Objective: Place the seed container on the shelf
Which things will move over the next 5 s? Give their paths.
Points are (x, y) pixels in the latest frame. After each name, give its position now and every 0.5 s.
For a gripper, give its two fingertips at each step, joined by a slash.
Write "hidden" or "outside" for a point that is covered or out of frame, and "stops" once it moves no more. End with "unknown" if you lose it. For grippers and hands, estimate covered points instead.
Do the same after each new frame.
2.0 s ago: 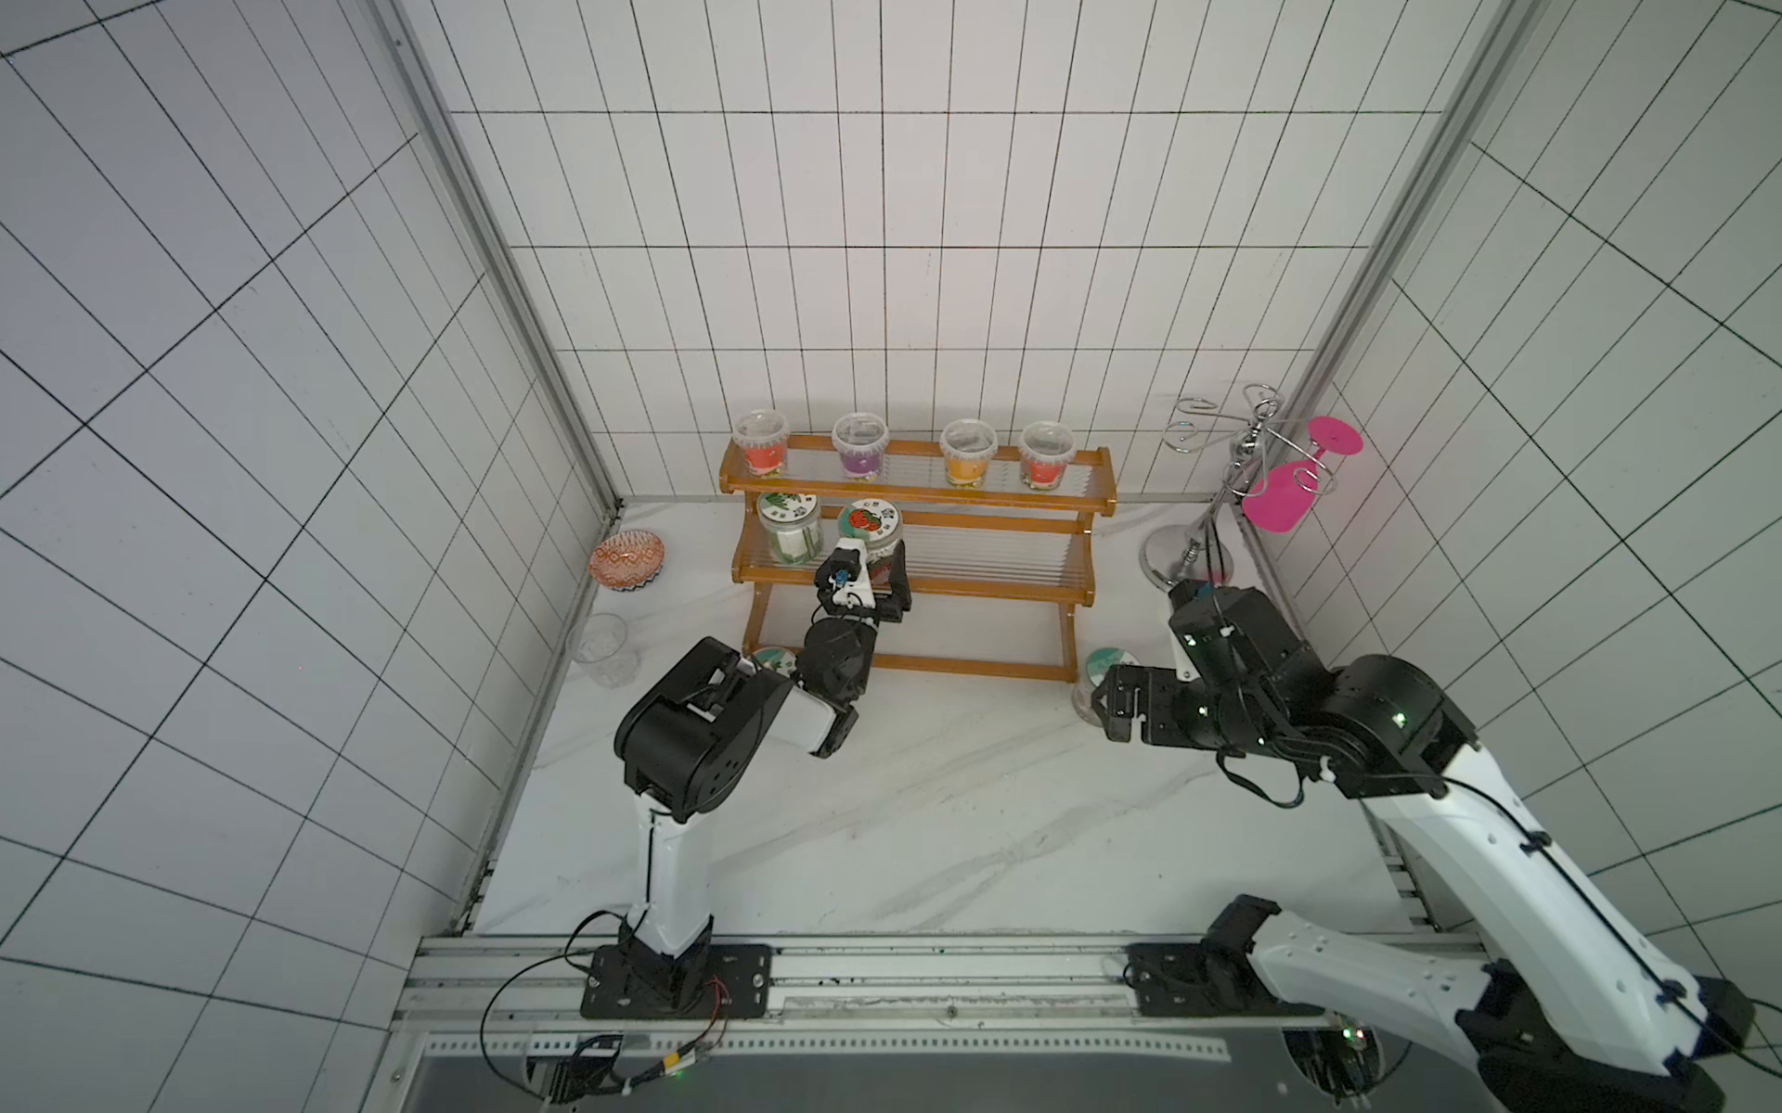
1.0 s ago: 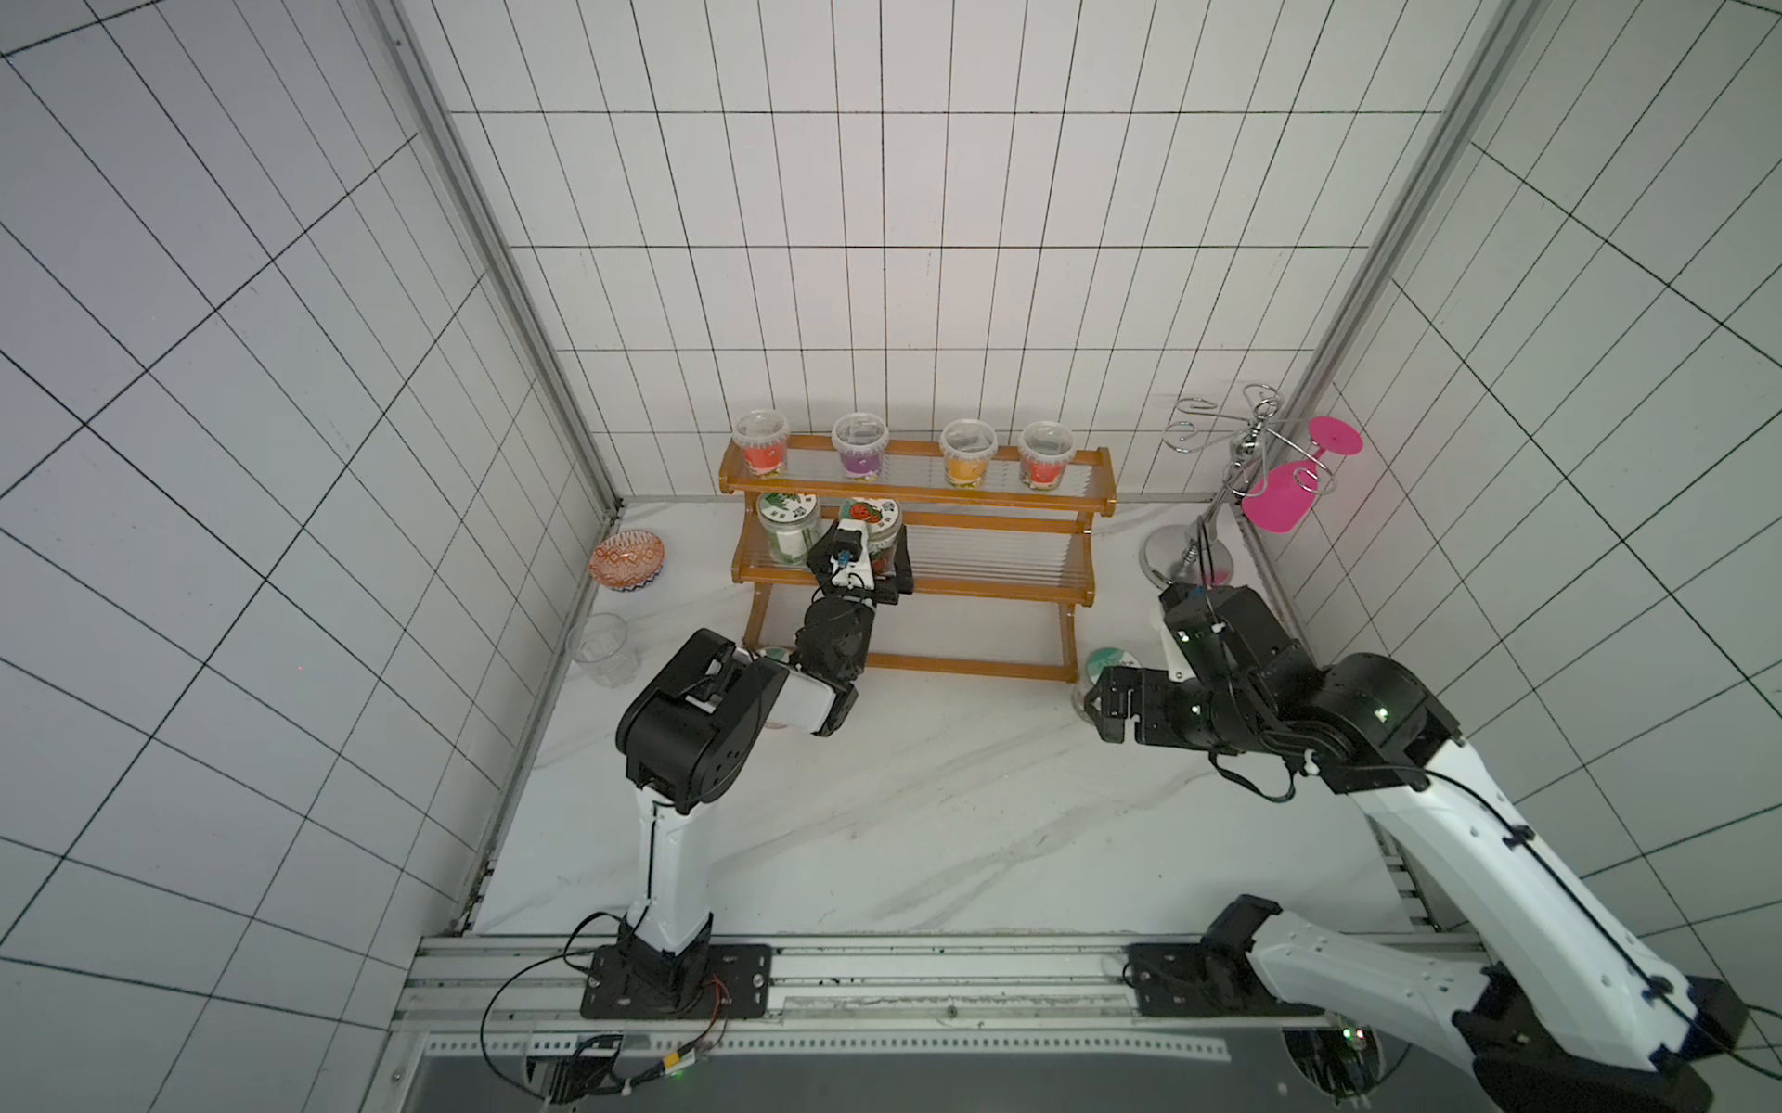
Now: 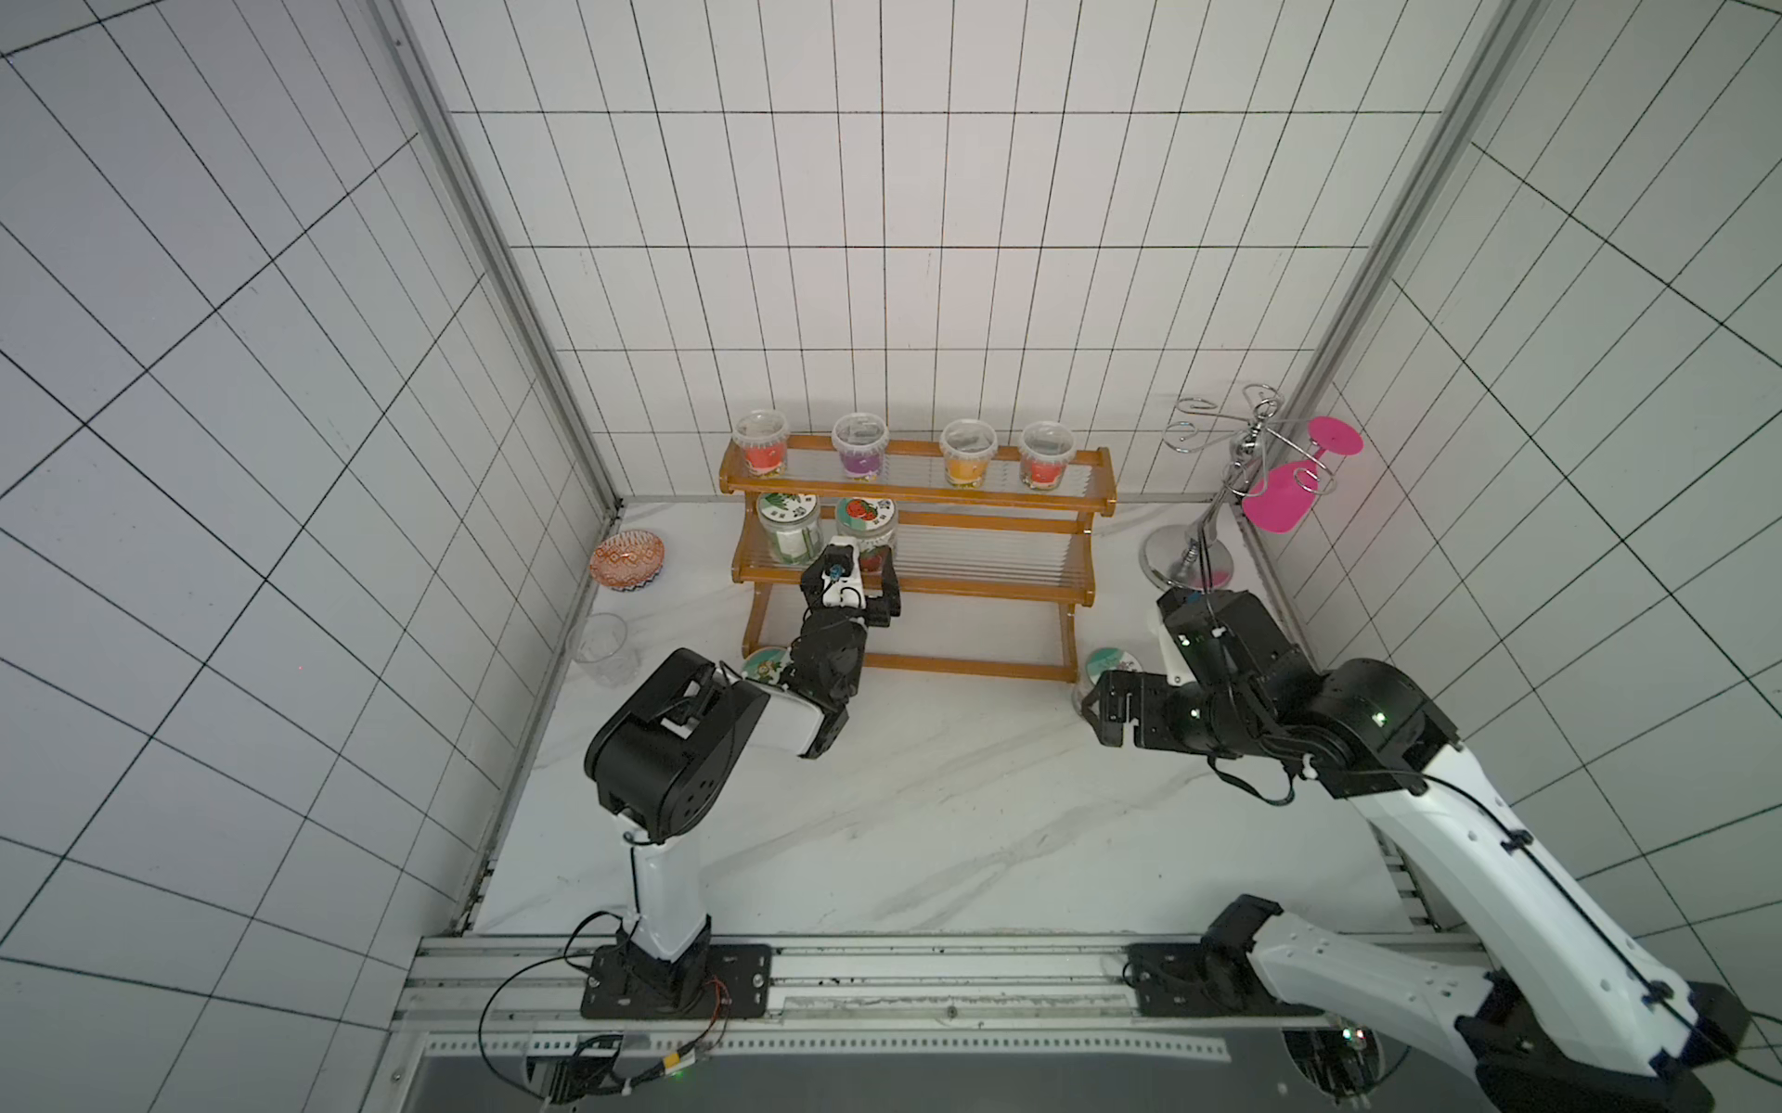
seed jar with multicolored flower lid: (777, 687) hidden hidden hidden (777, 687) (771, 689) (766, 693) (810, 657) (877, 698) (893, 735) (903, 758)
robot's left gripper: (831, 549)/(887, 552) (829, 556)/(895, 563) (785, 606)/(858, 605) (735, 684)/(804, 666) (738, 695)/(806, 679) (736, 689)/(802, 674) (736, 689)/(793, 677) (776, 649)/(839, 654) (845, 671)/(896, 713) (881, 716)/(918, 772) (883, 725)/(920, 781)
robot's right gripper: (1086, 708)/(1167, 715) (1084, 712)/(1163, 717) (1045, 717)/(1112, 704) (1005, 725)/(1061, 709) (999, 731)/(1053, 713) (995, 736)/(1047, 716) (993, 744)/(1044, 722) (976, 747)/(1010, 704) (943, 774)/(957, 700) (916, 817)/(921, 727) (906, 807)/(913, 739)

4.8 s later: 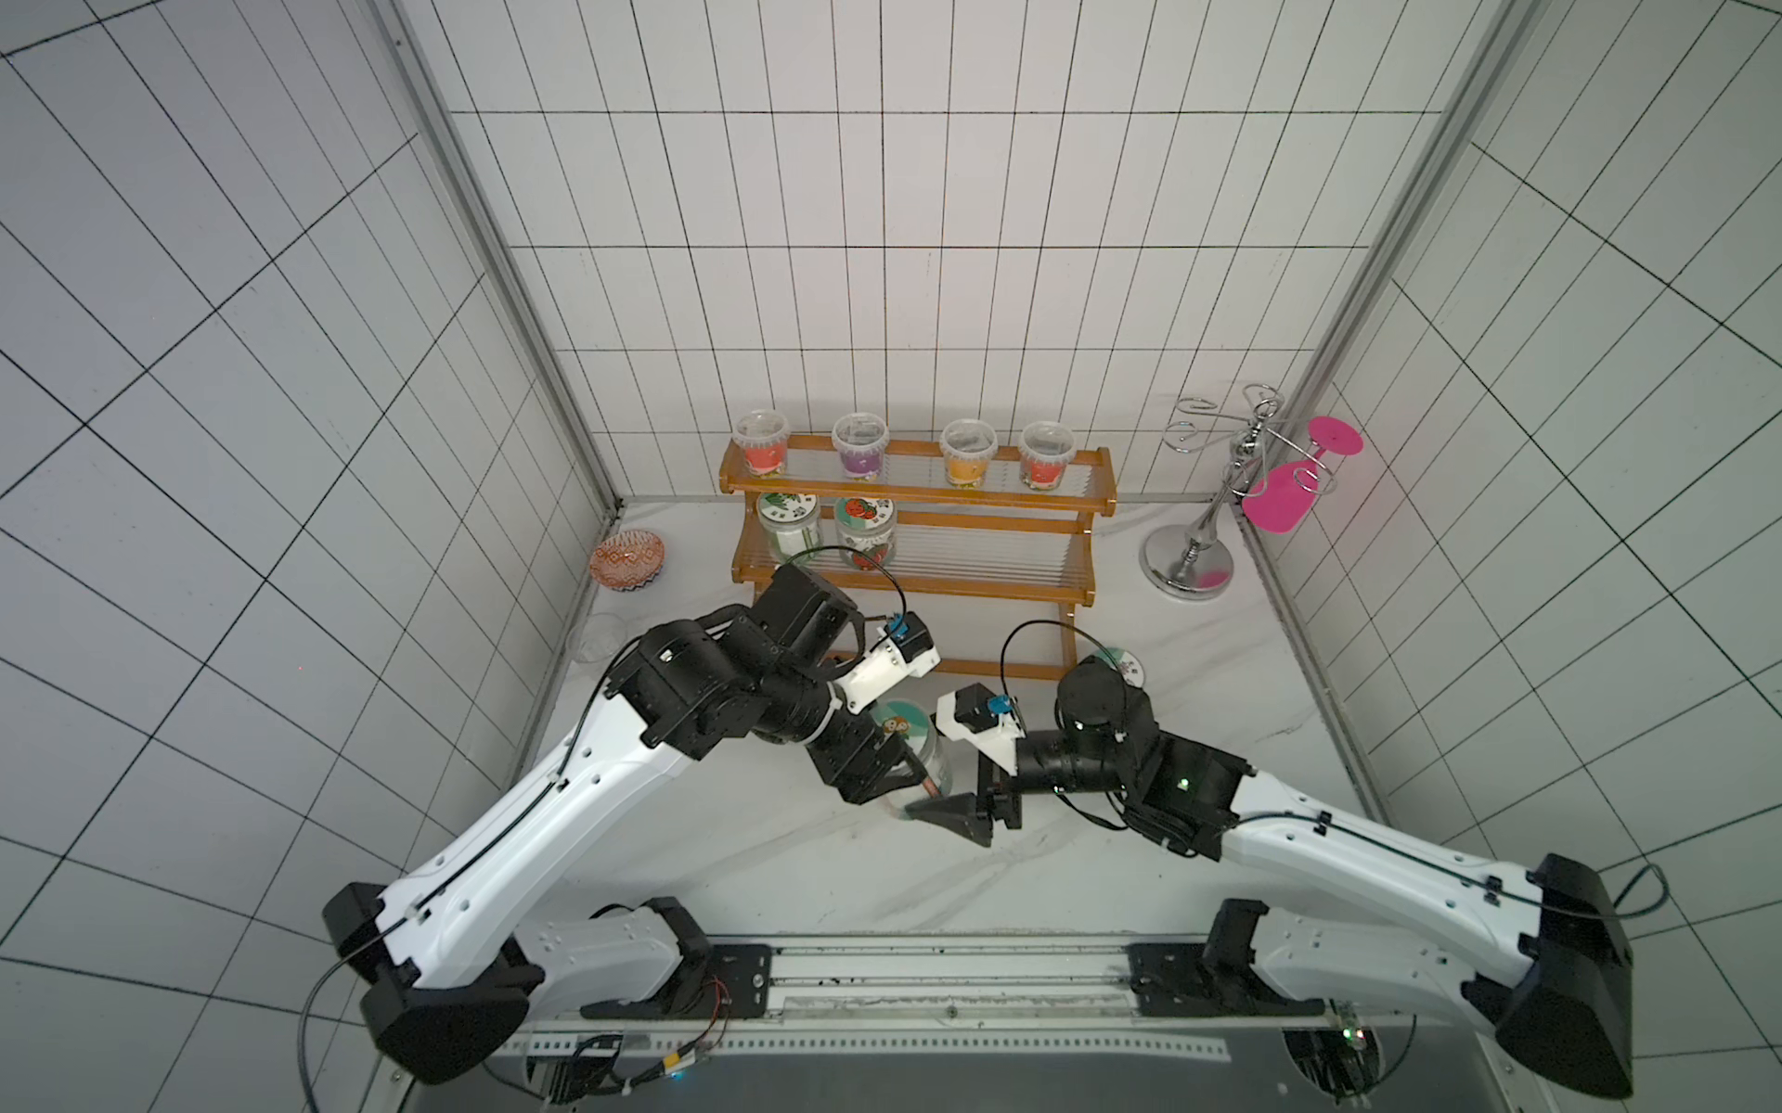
seed jar with multicolored flower lid: (902, 757) (905, 760) (919, 748) (939, 713) (957, 629) (957, 577) (965, 545) stops
robot's left gripper: (883, 722)/(920, 778) (885, 726)/(921, 781) (874, 664)/(926, 731) (819, 645)/(884, 705) (807, 660)/(874, 710) (807, 663)/(874, 711) stops
robot's right gripper: (907, 813)/(915, 732) (907, 806)/(914, 743) (917, 804)/(927, 741) (935, 757)/(961, 701) (945, 665)/(983, 630) (947, 598)/(988, 572) (952, 567)/(992, 548) (948, 558)/(988, 540) (935, 558)/(985, 534) (934, 553)/(988, 528) (937, 545)/(997, 515)

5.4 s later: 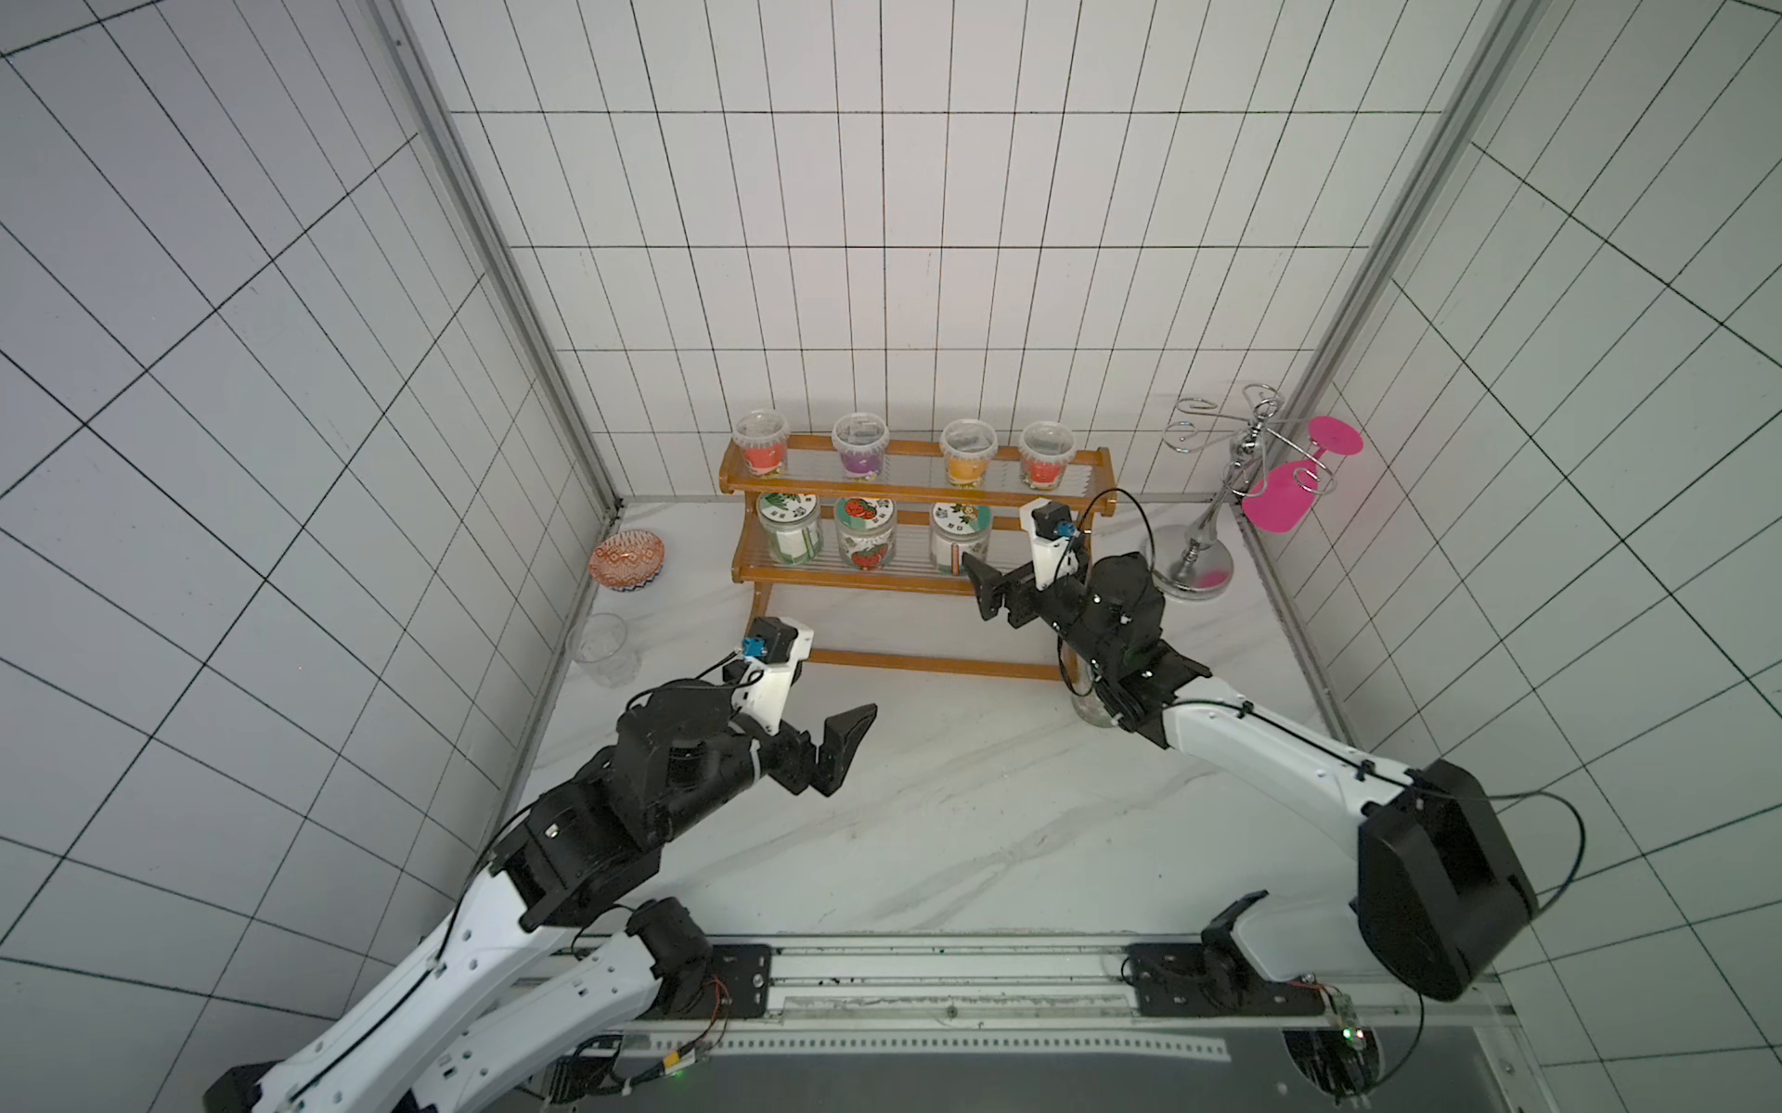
seed jar with pink flower lid: (1108, 687) (1108, 687) (1108, 687) (1108, 687) (1108, 687) (1111, 688) (1116, 690) (1083, 704) (1010, 678) (949, 715) (935, 743)
robot's left gripper: (805, 668)/(874, 711) (882, 674)/(943, 721) (1022, 706)/(1079, 764) (1059, 689)/(1117, 740) (1072, 660)/(1129, 705) (1090, 655)/(1145, 699) (1099, 661)/(1144, 701) (1078, 688)/(1119, 734) (993, 634)/(1033, 688) (944, 678)/(970, 739) (934, 697)/(952, 768)
robot's right gripper: (966, 555)/(1029, 525) (1031, 623)/(1099, 600) (1147, 640)/(1231, 642) (1199, 640)/(1287, 659) (1196, 642)/(1282, 660) (1190, 641)/(1274, 658) (1185, 642)/(1268, 658) (1155, 654)/(1231, 652) (1096, 684)/(1135, 642) (1026, 740)/(1039, 664) (970, 786)/(971, 693)

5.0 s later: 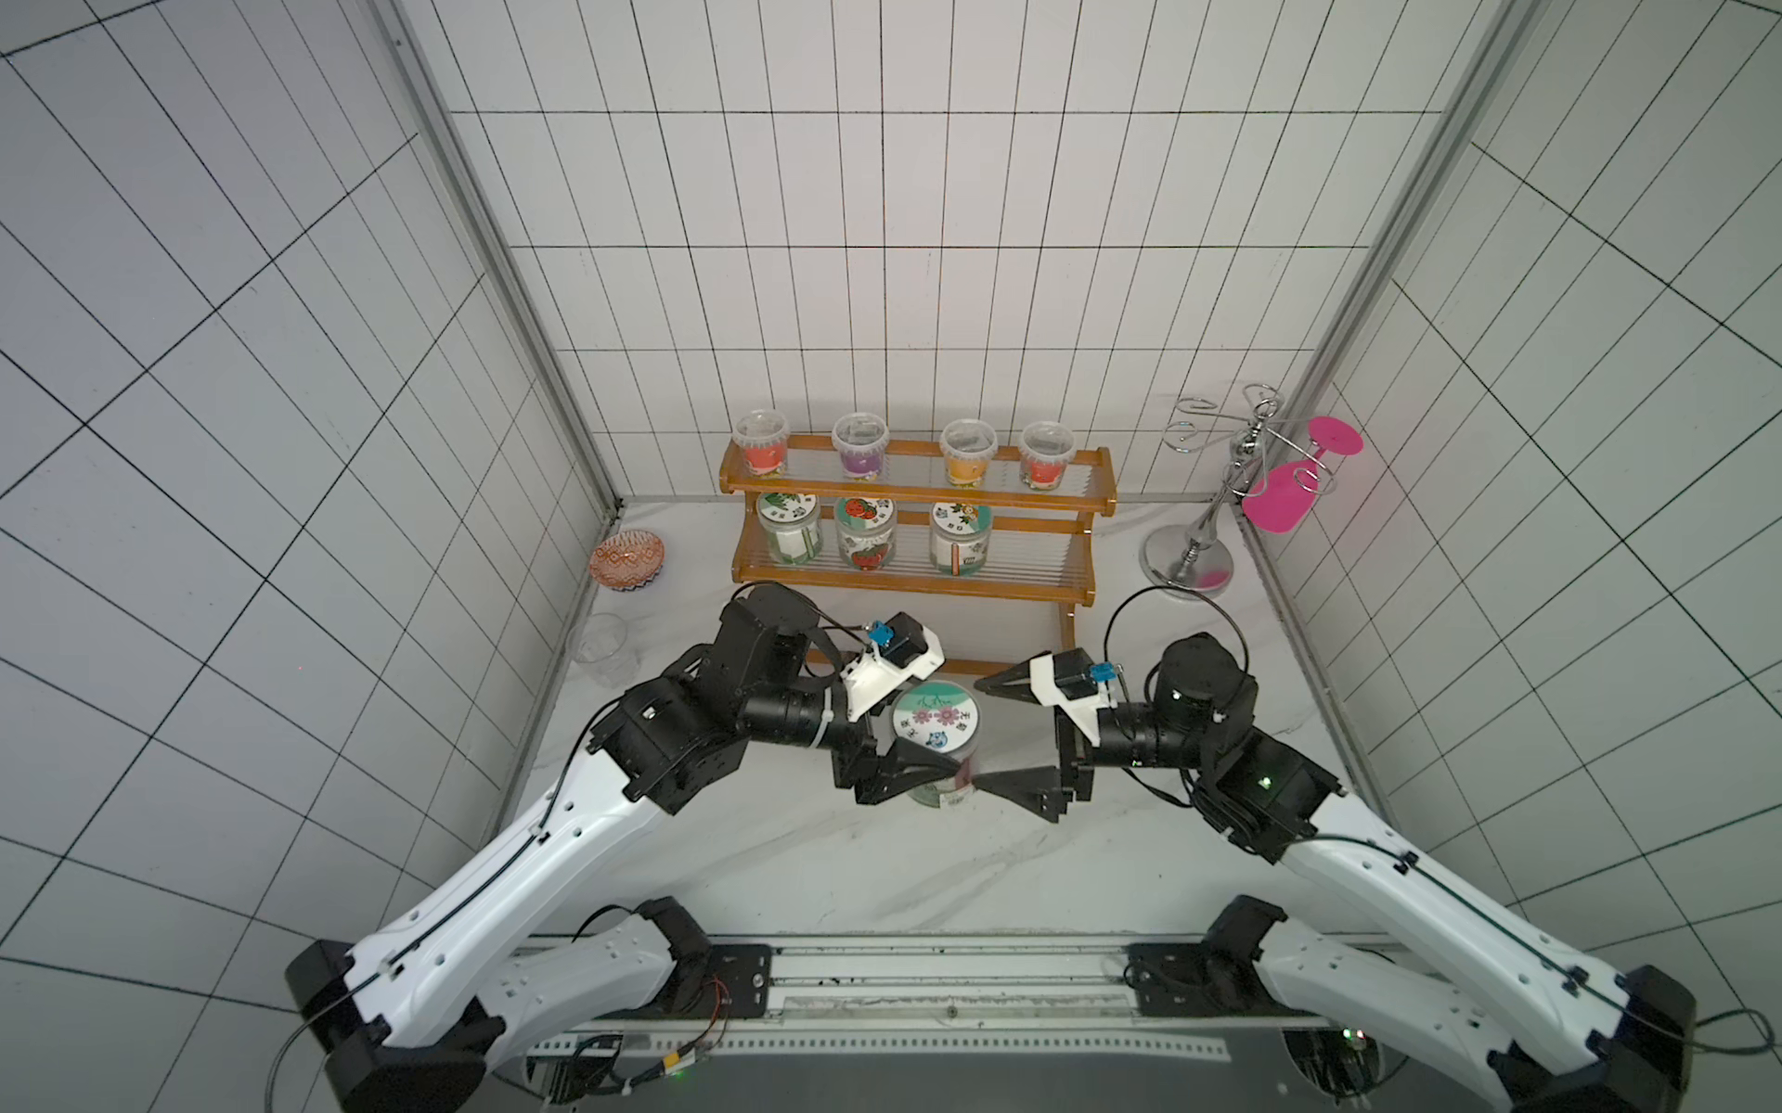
seed jar with pink flower lid: (936, 743) (925, 740) (925, 746) (928, 748) (936, 740) (984, 668) (1029, 597) (1038, 552) stops
robot's left gripper: (936, 697)/(954, 766) (923, 694)/(941, 770) (925, 702)/(941, 779) (924, 704)/(941, 785) (894, 664)/(929, 753) (844, 650)/(894, 733) (841, 661)/(892, 740) (830, 661)/(883, 740) stops
robot's right gripper: (973, 781)/(974, 689) (939, 812)/(938, 718) (925, 808)/(926, 726) (924, 805)/(924, 736) (930, 785)/(936, 715) (973, 679)/(1008, 634) (1022, 607)/(1069, 587) (1017, 568)/(1064, 553) (1013, 560)/(1059, 548) (1011, 551)/(1063, 539) (1012, 538)/(1080, 523)

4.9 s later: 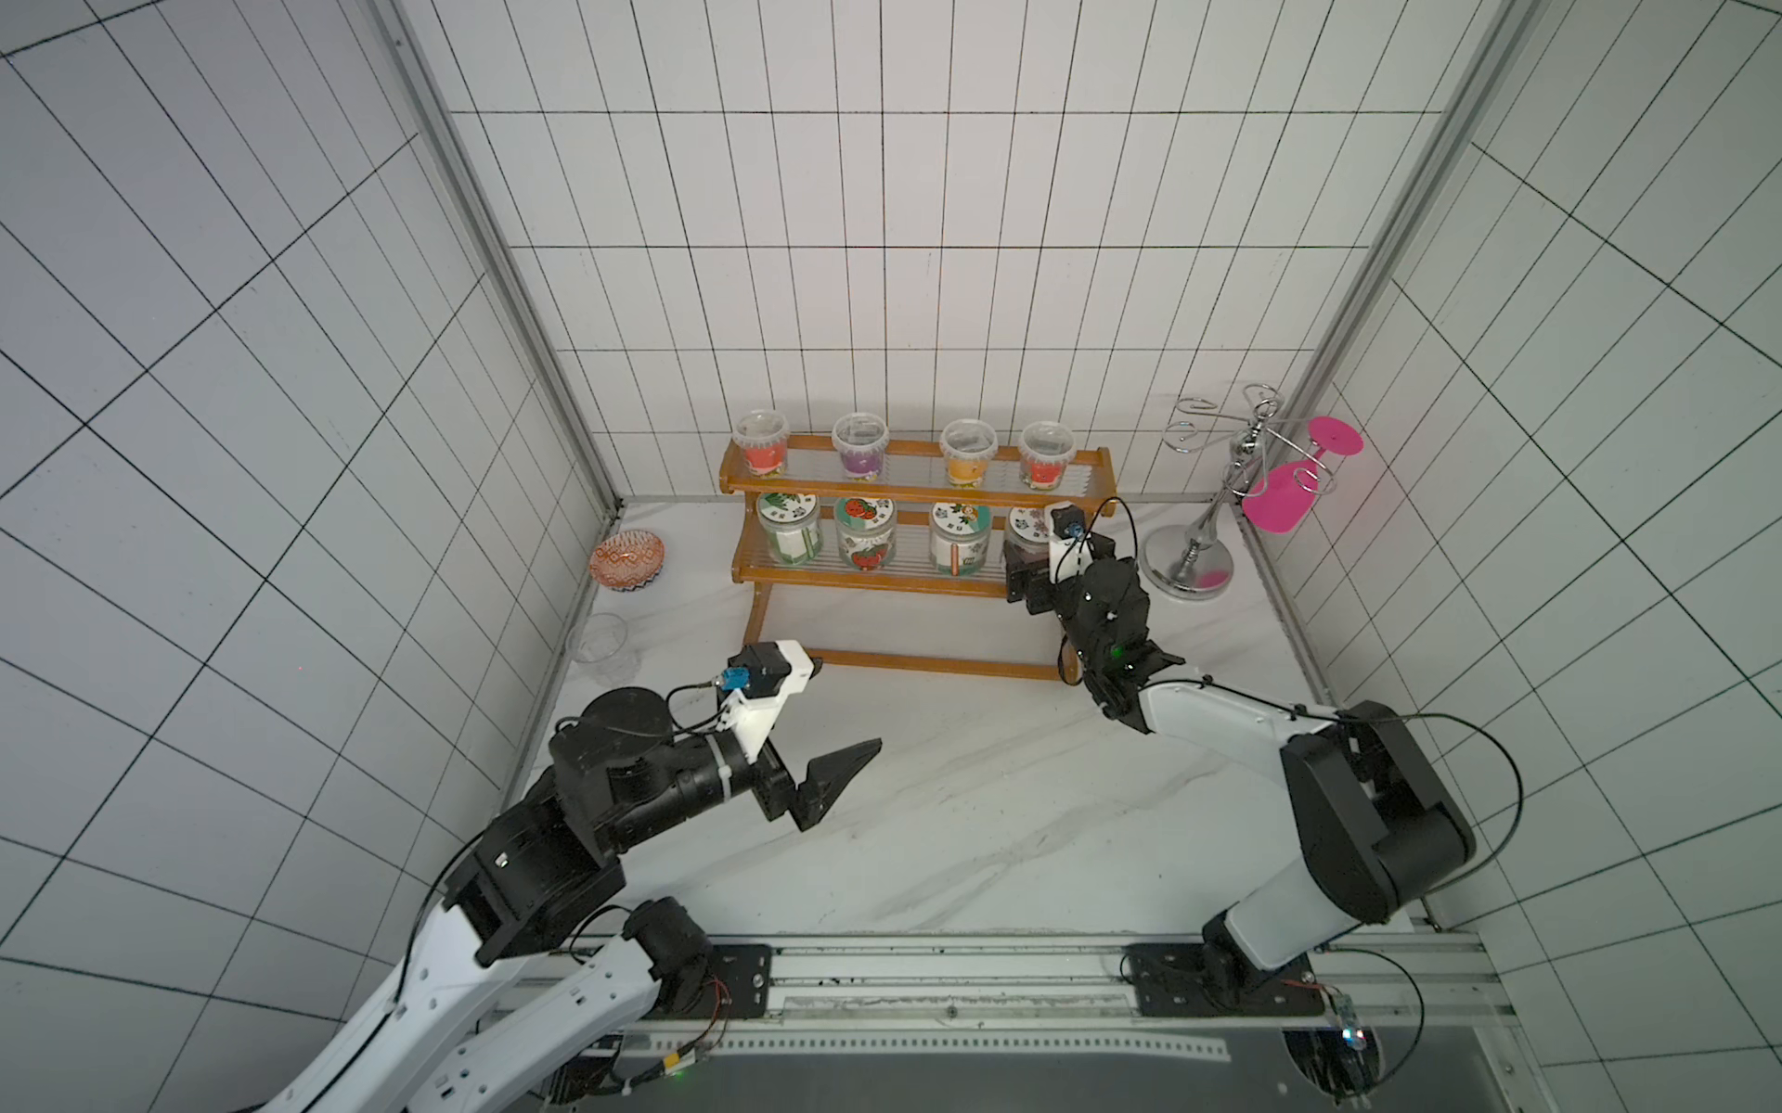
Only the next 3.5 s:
robot's left gripper: (825, 665)/(879, 742) (821, 664)/(879, 733) (765, 637)/(842, 663) (691, 658)/(766, 648) (649, 662)/(718, 639) (657, 649)/(721, 632) (673, 632)/(737, 620) unknown
robot's right gripper: (1009, 543)/(1075, 527) (1028, 541)/(1101, 525) (1075, 597)/(1151, 581) (1146, 659)/(1224, 659) (1164, 662)/(1236, 672) (1162, 653)/(1231, 663) (1163, 639)/(1232, 649) unknown

